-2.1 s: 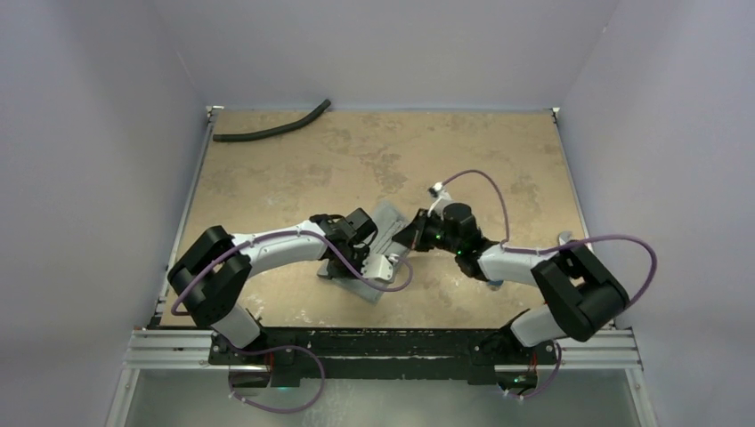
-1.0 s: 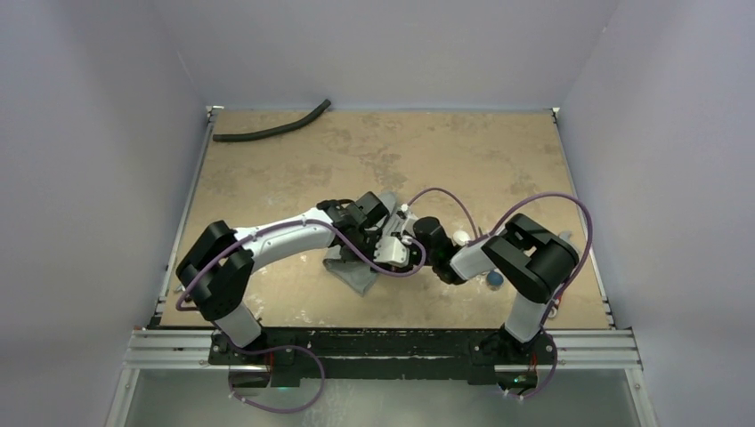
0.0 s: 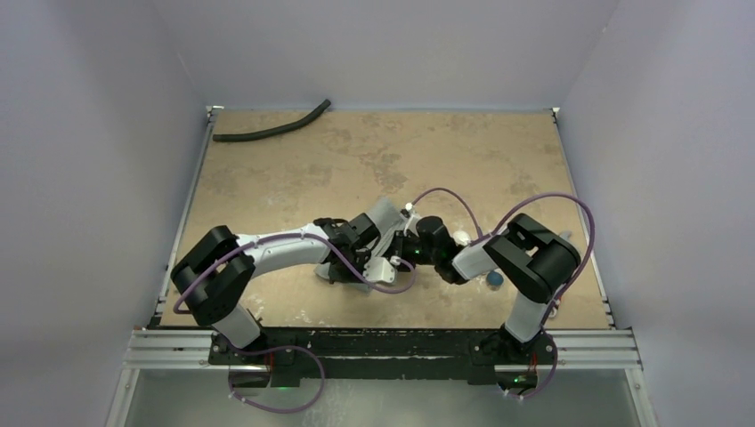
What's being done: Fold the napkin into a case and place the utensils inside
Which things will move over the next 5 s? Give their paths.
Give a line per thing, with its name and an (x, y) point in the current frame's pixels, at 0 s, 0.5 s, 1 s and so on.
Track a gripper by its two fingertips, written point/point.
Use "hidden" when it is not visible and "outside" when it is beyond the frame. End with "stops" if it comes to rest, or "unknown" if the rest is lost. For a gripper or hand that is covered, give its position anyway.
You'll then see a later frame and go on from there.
robot's left gripper: (345, 280)/(345, 281) (348, 262)/(344, 287) (343, 280)/(342, 286) (343, 283)/(343, 285) (344, 262)/(340, 295) (327, 219)/(338, 252) (334, 238)/(346, 254) (340, 253)/(342, 255) (336, 262)/(337, 263) (340, 256)/(340, 257) (345, 204)/(355, 234)
robot's right gripper: (375, 264)/(375, 264) (388, 233)/(391, 233) (358, 219)/(359, 219) (357, 209)/(357, 209) (369, 213)/(369, 213) (396, 214)/(396, 214) (402, 216)/(402, 216) (394, 238)/(394, 238) (376, 242)/(376, 242) (363, 260)/(363, 260) (365, 241)/(365, 241)

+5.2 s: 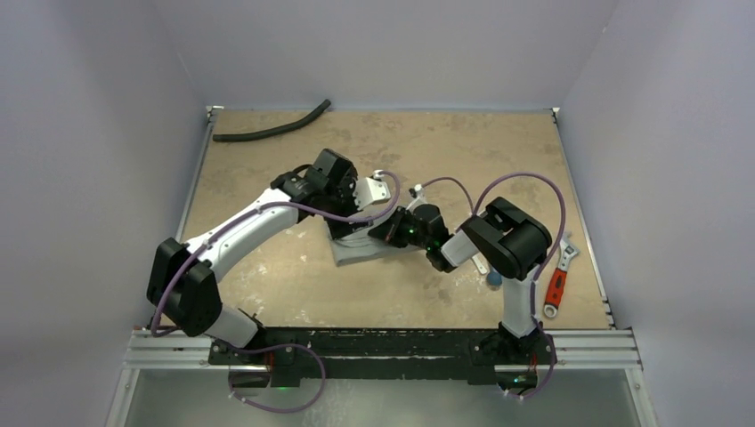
gray cloth napkin: (376, 237) (386, 224) (387, 222) (385, 222) (385, 222) (385, 222) (385, 222) (385, 224) (382, 226) (378, 229) (374, 232)
robot's left gripper: (342, 197)/(352, 230) (336, 180)/(348, 217) (348, 211)/(343, 243) (346, 230)/(335, 251) (350, 234)/(339, 250) (354, 233)/(343, 247) (349, 240)/(348, 242) (347, 242)/(346, 244) (344, 243)/(343, 244) (338, 252)/(337, 255) (337, 251)/(329, 264)
robot's right gripper: (371, 231)/(371, 231) (377, 205)/(377, 205) (405, 153)/(410, 153) (368, 198)/(368, 198) (369, 213)/(369, 213) (366, 217)/(366, 217) (366, 219)/(366, 219) (368, 222)/(368, 222) (369, 230)/(378, 219) (361, 232)/(372, 213) (354, 218)/(354, 218)

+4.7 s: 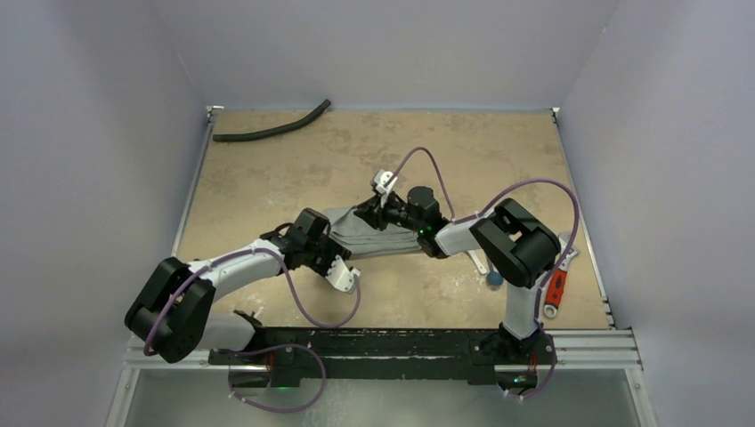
gray cloth napkin: (375, 231) (374, 232) (374, 231) (374, 231) (377, 235) (377, 242) (374, 247) stops
robot's left gripper: (339, 249)/(332, 260) (339, 249)/(331, 261) (350, 237)/(336, 252) (344, 247)/(342, 249) (347, 241)/(346, 243) (345, 249)/(343, 252) (344, 248)/(333, 266) (340, 246)/(323, 274) (343, 237)/(324, 264) (348, 228)/(330, 252) (347, 232)/(333, 261)
robot's right gripper: (353, 212)/(356, 207) (355, 223)/(355, 223) (357, 227)/(357, 227) (359, 226)/(359, 226) (362, 229)/(362, 229) (364, 238)/(369, 231) (352, 234)/(354, 231) (354, 238)/(354, 238) stops

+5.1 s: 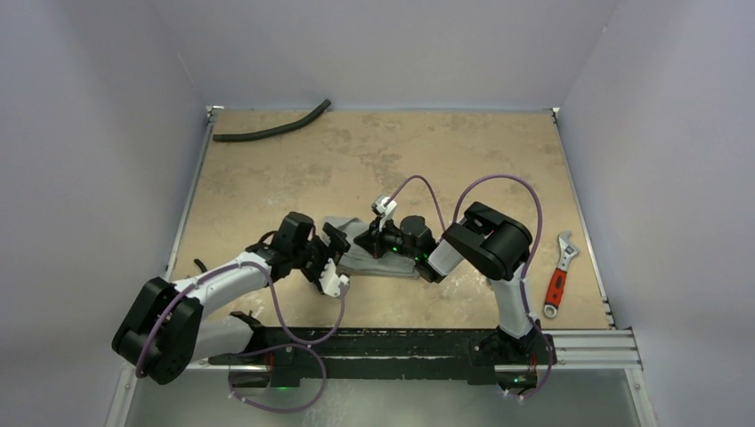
robot's left gripper: (347, 236)/(332, 265) (348, 230)/(331, 254) (342, 227)/(324, 245) (350, 233)/(333, 252) (351, 228)/(336, 250) (350, 237)/(344, 246) (345, 251)/(344, 252) stops
robot's right gripper: (353, 239)/(353, 239) (353, 240)/(353, 240) (353, 240)/(353, 240) (353, 239)/(353, 239) (352, 239)/(352, 239) (352, 239)/(352, 239) (358, 249)/(363, 244) (352, 266)/(360, 250) (346, 281)/(356, 259) (344, 266)/(354, 252) (350, 259)/(350, 259)

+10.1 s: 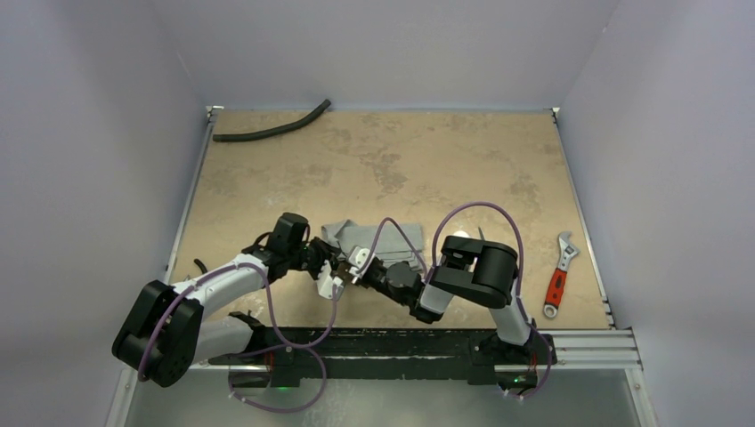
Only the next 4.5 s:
robot's left gripper: (341, 252)/(341, 253) (344, 243)/(335, 263) (341, 231)/(333, 258) (331, 204)/(340, 238) (340, 222)/(347, 248) (337, 221)/(344, 240) (334, 231)/(340, 243) (335, 235)/(335, 236) stops

